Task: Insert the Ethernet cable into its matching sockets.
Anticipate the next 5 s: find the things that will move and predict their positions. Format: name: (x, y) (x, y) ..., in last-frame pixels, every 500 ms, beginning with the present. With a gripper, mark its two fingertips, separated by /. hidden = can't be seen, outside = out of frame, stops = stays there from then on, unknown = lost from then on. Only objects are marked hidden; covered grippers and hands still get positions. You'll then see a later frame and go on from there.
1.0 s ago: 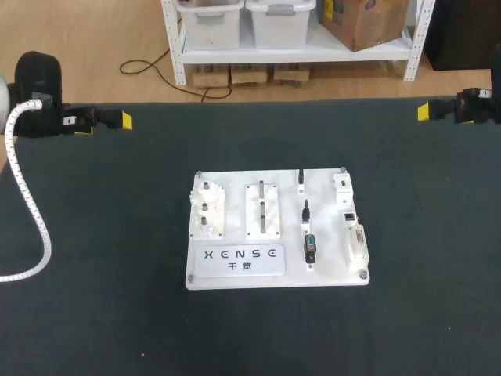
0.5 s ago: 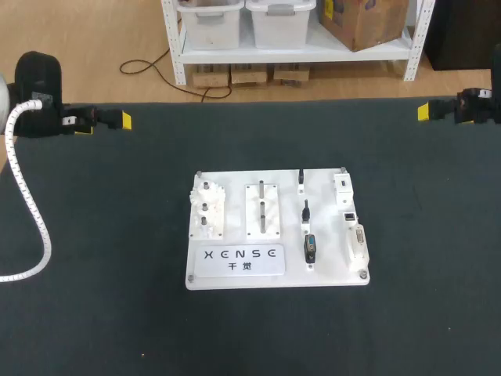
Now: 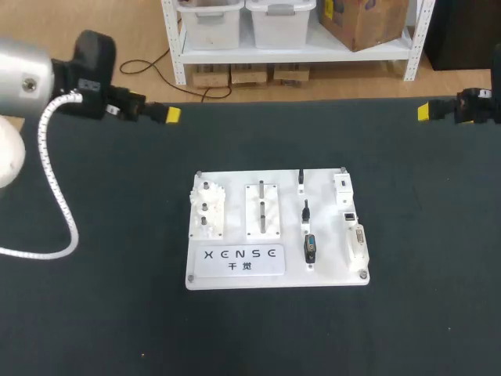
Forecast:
robot's left gripper: (145, 103)/(175, 115) (197, 115)/(209, 146) (221, 144)/(211, 188) (224, 168)/(218, 211) (227, 182)/(226, 223) stops
robot's right gripper: (421, 116)/(455, 119) (421, 116)/(455, 119) (421, 116)/(455, 119) (421, 116)/(455, 119) (421, 116)/(455, 119) (421, 116)/(455, 119) (356, 140)/(393, 140) (314, 183)/(358, 180) (295, 210)/(343, 202) (289, 214)/(335, 206) (295, 215)/(317, 211)

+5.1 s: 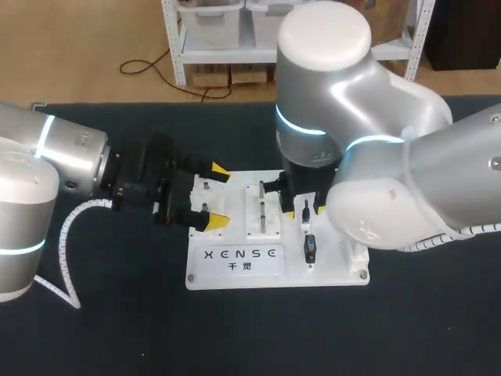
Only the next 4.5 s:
black Ethernet plug: (306, 212) (306, 212) (324, 198) (338, 198) (350, 204) (353, 204) (354, 204) (353, 206) stops
robot's right gripper: (295, 215)/(317, 211) (304, 213)/(311, 212) (321, 197)/(328, 196) (344, 197)/(351, 196) (348, 205)/(354, 204) (350, 206)/(357, 205) (351, 207)/(358, 206) (352, 205)/(359, 204) (349, 209)/(356, 208) (350, 211)/(357, 210)

